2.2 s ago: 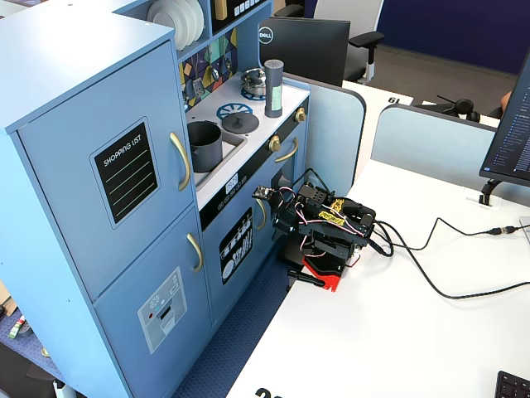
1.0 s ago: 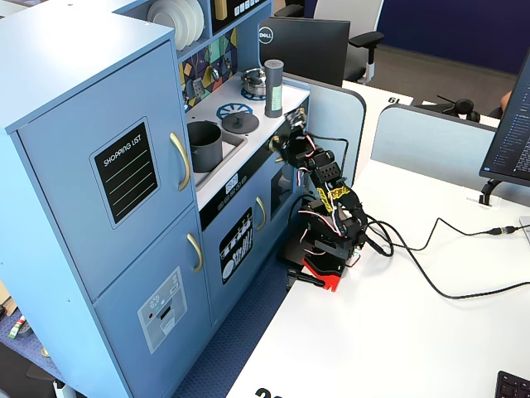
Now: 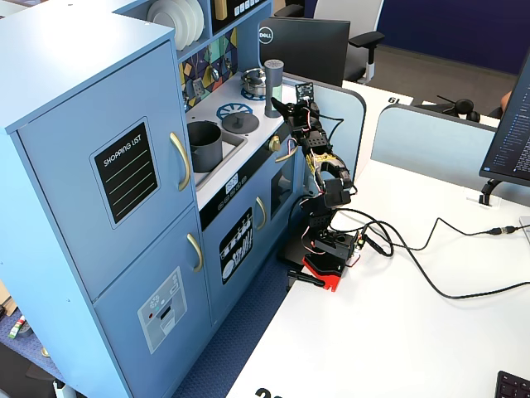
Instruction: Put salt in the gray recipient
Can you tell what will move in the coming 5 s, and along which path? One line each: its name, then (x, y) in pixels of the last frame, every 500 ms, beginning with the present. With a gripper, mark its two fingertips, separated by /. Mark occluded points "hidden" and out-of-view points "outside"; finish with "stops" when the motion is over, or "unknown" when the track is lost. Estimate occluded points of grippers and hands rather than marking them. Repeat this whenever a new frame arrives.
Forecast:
gray cylindrical salt shaker: (274, 89) (274, 89) (274, 89) (272, 88) (251, 90) (218, 95) (199, 111) (200, 107) (195, 104) (195, 120) (192, 109)
black robot gripper: (272, 98)/(291, 99) (260, 94)/(283, 91) (255, 89)/(279, 86) (255, 84)/(277, 81) (239, 82)/(257, 85) (210, 80)/(225, 94) (195, 95)/(192, 121) (197, 94)/(191, 118) (192, 88)/(188, 114) (189, 104)/(186, 129) (186, 91)/(184, 118)

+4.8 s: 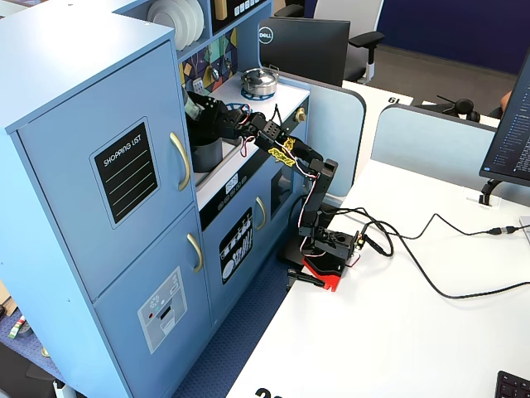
gray cylindrical salt shaker: (193, 109) (191, 109) (192, 111) (211, 102) (254, 61) (269, 68) (276, 80) (276, 85) (276, 87) stops
black robot gripper: (187, 92)/(185, 118) (185, 90)/(183, 117) (186, 92)/(184, 119) (203, 85)/(207, 107) (242, 47)/(261, 60) (254, 64)/(276, 64) (262, 75)/(282, 75) (262, 80)/(283, 79) (262, 82)/(282, 81) (261, 85)/(283, 83) (258, 92)/(284, 88)

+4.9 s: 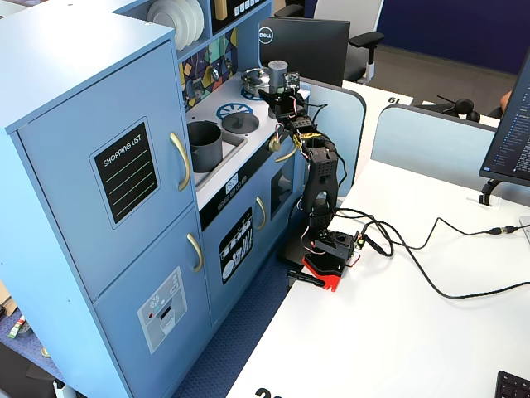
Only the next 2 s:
black robot gripper: (258, 90)/(283, 86) (261, 99)/(286, 95) (276, 186)/(280, 187) (274, 221)/(278, 222) (273, 236)/(277, 237)

